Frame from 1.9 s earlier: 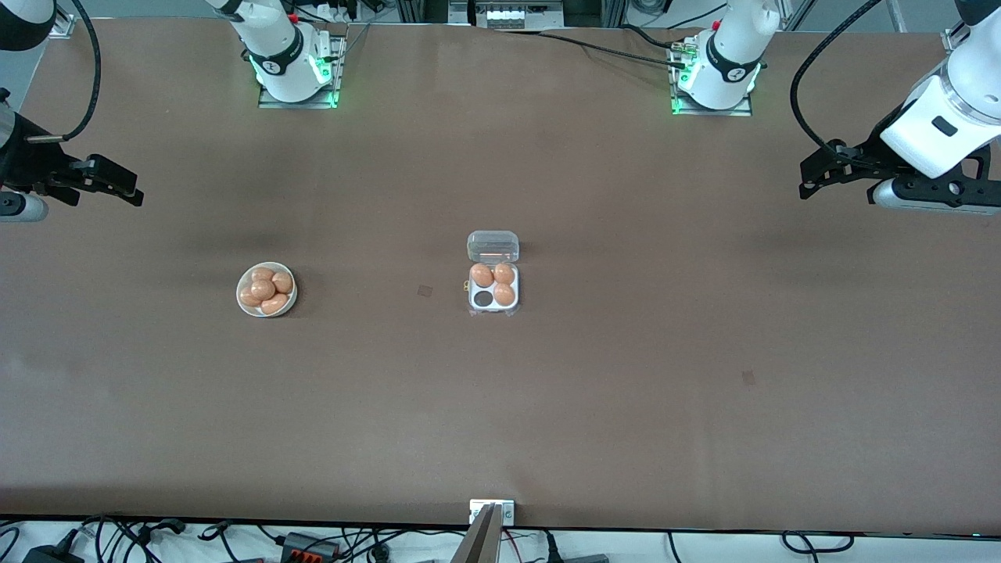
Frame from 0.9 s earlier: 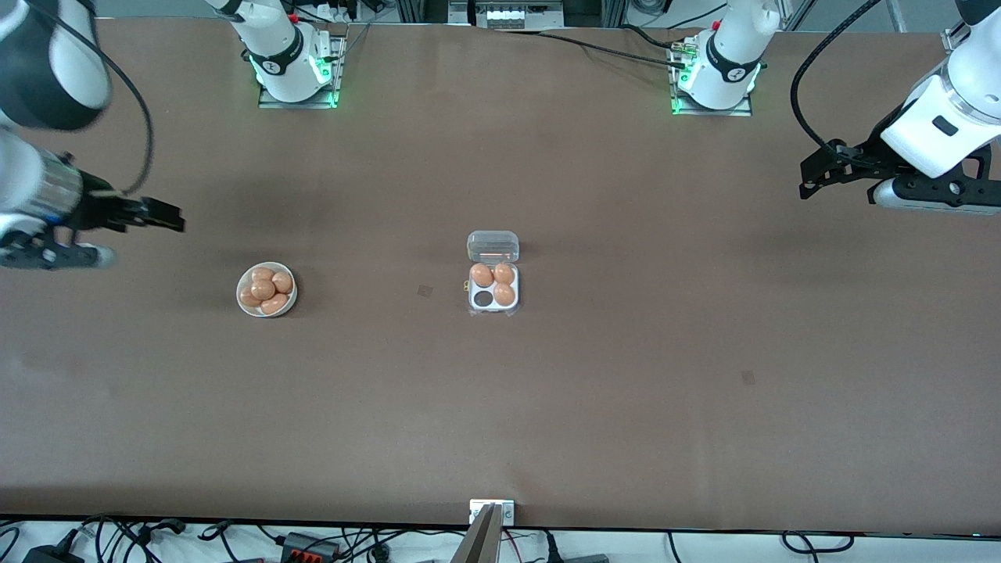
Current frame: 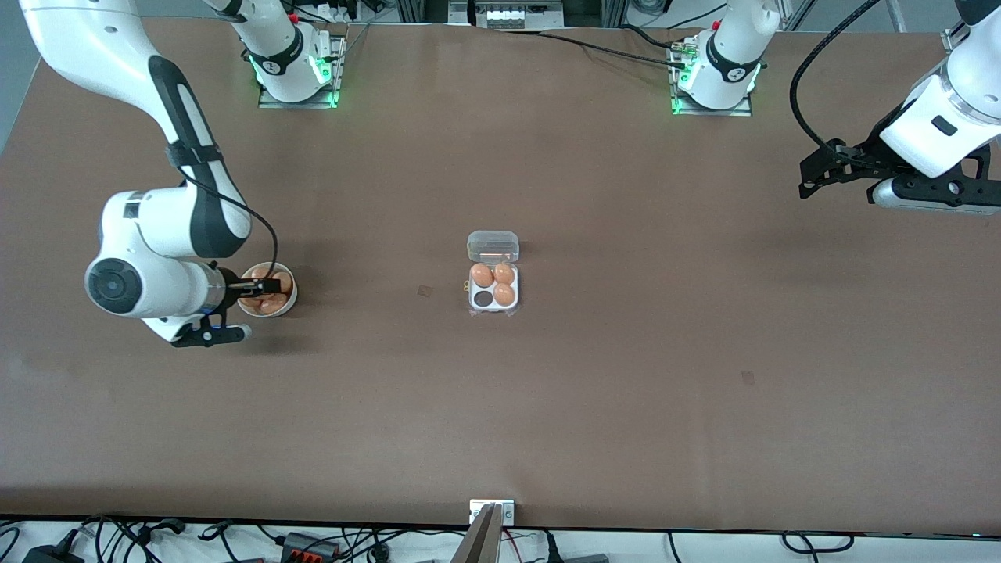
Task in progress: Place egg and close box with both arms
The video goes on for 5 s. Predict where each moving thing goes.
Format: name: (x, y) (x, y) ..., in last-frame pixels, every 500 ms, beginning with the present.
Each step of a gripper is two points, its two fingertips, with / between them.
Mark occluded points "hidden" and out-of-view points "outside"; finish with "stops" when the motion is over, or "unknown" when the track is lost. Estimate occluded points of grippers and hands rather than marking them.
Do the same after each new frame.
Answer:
brown egg: (263, 289) (263, 289) (263, 289) (261, 300) (340, 310) (433, 301) (483, 290) stops
robot's left gripper: (803, 194)/(866, 198) (800, 193)/(864, 198) (800, 193)/(864, 198) (798, 193)/(862, 198) (798, 192)/(861, 198) (798, 192)/(862, 197) (798, 192)/(862, 197) (798, 192)/(862, 197) (797, 189)/(861, 195) (793, 190)/(856, 196) (783, 181)/(826, 189)
robot's right gripper: (230, 292)/(273, 288) (239, 291)/(281, 287) (242, 290)/(279, 287) (247, 297)/(268, 297) (306, 315)/(329, 312) (438, 318)/(460, 314) (466, 300)/(487, 297) (469, 293)/(490, 290) (470, 291)/(494, 288) (424, 303)/(471, 299) (304, 307)/(358, 312)

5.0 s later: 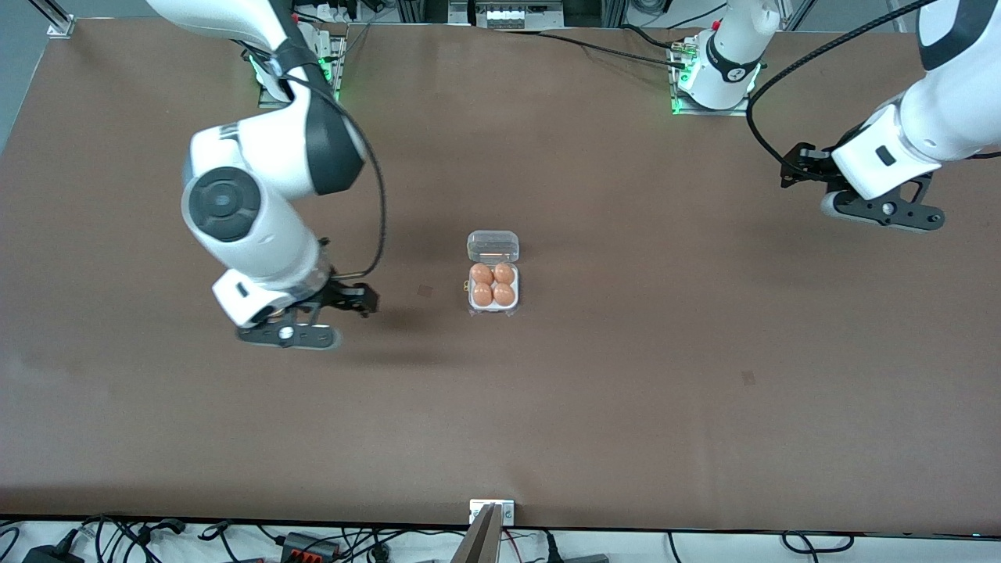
clear plastic egg box lid: (493, 246) (493, 246) (493, 246) (493, 246) (493, 248) (493, 272) (493, 281) stops
robot's left gripper: (783, 181)/(828, 190) (726, 176)/(727, 176) (593, 166)/(594, 166) (536, 171)/(537, 171) (505, 206)/(506, 206) (500, 269)/(501, 269) (524, 259)/(526, 259) (581, 214)/(584, 214) (668, 221)/(674, 223) (728, 225)/(765, 237) (805, 225)/(866, 231)
robot's right gripper: (308, 307)/(361, 311) (233, 306)/(289, 313) (99, 297)/(154, 305) (59, 248)/(117, 253) (68, 228)/(126, 233) (66, 221)/(125, 226) (67, 220)/(125, 225) (68, 220)/(126, 225) (67, 217)/(127, 220) (68, 211)/(127, 214) (62, 206)/(123, 208)

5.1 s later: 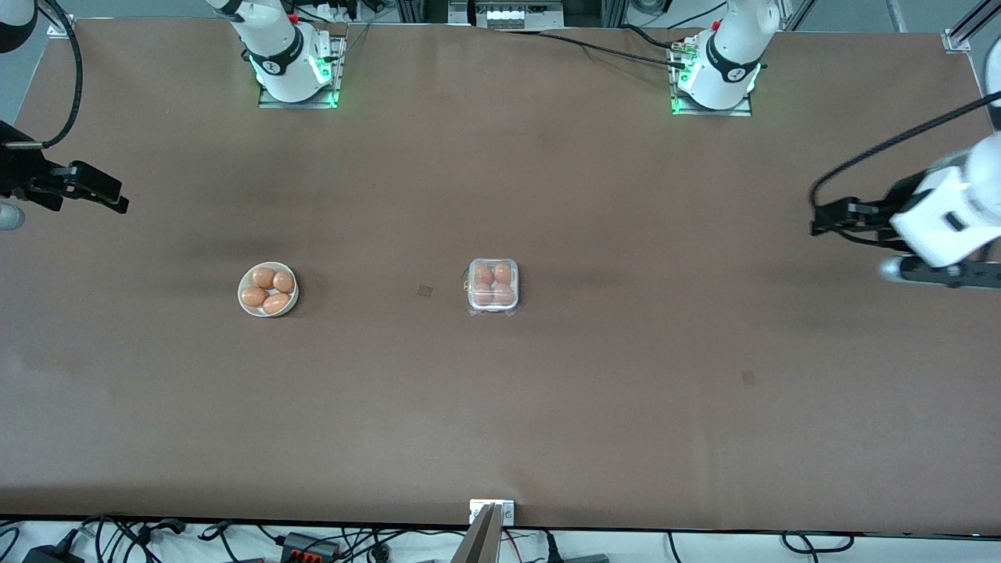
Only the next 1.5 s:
robot's left gripper: (815, 230)/(877, 235) (837, 207)/(899, 207) (828, 199)/(892, 200) (825, 198)/(889, 201)

